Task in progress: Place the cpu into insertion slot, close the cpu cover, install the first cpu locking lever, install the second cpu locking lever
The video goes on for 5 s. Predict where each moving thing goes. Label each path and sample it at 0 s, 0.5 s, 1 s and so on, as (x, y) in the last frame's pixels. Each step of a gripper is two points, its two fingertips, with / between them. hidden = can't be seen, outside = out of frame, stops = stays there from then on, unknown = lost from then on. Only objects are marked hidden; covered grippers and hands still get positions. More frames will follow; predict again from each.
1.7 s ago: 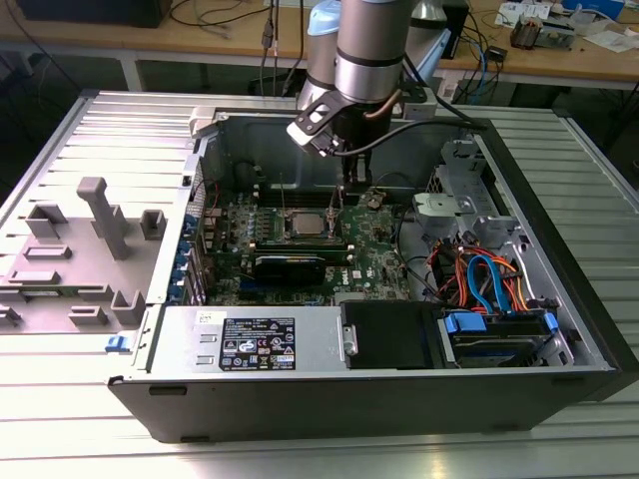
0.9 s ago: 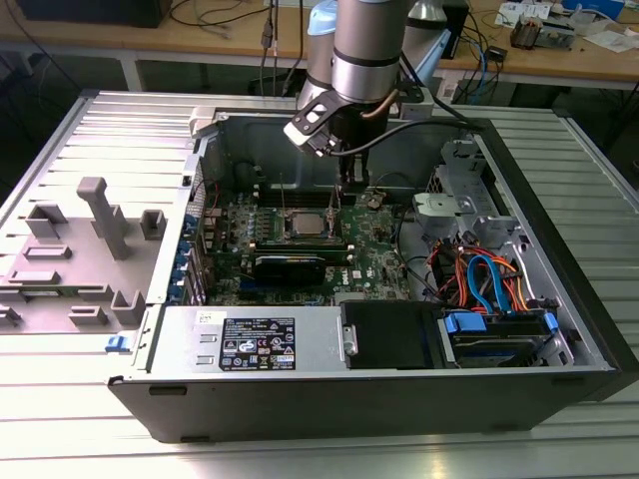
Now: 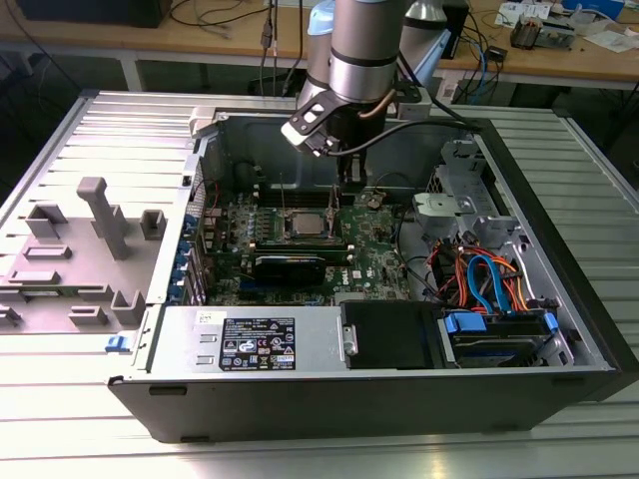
metal CPU socket cover: (332, 209) (332, 209) (330, 210) (325, 213) (320, 216) (315, 219) (310, 222) stops
gripper: (345, 203)/(345, 203) (344, 203)/(344, 203) (343, 203)/(343, 203) (342, 203)/(342, 203) (341, 203)/(341, 203) (341, 203)/(341, 203) (338, 203)/(338, 203) (334, 204)/(334, 204) (328, 206)/(328, 206) (322, 208)/(322, 208) (319, 208)/(319, 208)

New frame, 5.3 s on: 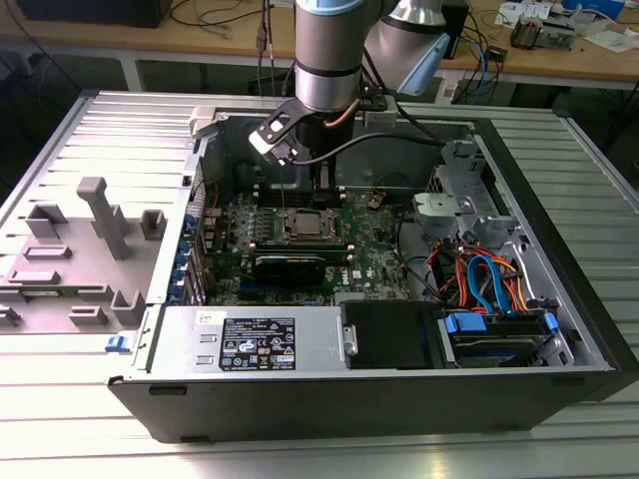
gripper: (319, 208)/(319, 208) (319, 208)/(319, 208) (317, 209)/(317, 209) (313, 212)/(313, 212) (308, 215)/(308, 215) (302, 218)/(302, 218) (296, 219)/(296, 219) (291, 220)/(291, 220) stops

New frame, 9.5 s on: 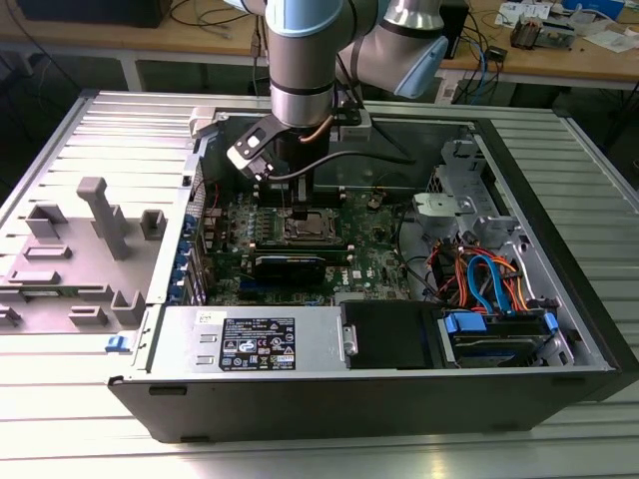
gripper: (300, 218)/(300, 218) (300, 217)/(300, 216) (300, 212)/(300, 212) (300, 206)/(300, 205) (301, 200)/(301, 200) (301, 193)/(301, 193) (301, 187)/(301, 187) stops

